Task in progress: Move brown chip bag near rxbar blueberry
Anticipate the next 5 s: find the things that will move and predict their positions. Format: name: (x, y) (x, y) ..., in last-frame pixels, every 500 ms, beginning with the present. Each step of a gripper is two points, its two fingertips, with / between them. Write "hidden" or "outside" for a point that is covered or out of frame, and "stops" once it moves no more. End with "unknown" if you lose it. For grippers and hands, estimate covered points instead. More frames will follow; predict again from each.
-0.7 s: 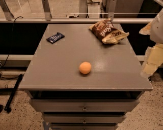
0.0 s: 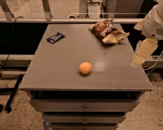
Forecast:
brown chip bag: (108, 32) (108, 32) (108, 32) (108, 32) (108, 32) (108, 31) (109, 30) (107, 30) (105, 30) (99, 29) (89, 27)
robot gripper with yellow fingers: (134, 66)/(134, 27) (124, 55)/(128, 27) (113, 44)/(121, 27) (106, 40)/(114, 28) (103, 39)/(111, 27) (101, 37)/(109, 27) (102, 36)/(107, 28) (102, 34)/(106, 28) (102, 32)/(105, 28) (96, 32)/(99, 28) (87, 29)/(90, 25)

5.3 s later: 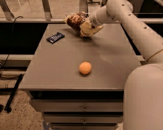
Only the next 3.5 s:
brown chip bag: (82, 25) (76, 25) (71, 27) (67, 29) (66, 30) stops
robot gripper with yellow fingers: (81, 27)/(84, 24) (75, 27)/(77, 23) (70, 28)/(73, 25) (67, 30)/(70, 26) (65, 31)/(68, 27) (64, 33)/(70, 24) (71, 29)/(78, 20) (79, 25)/(85, 17)

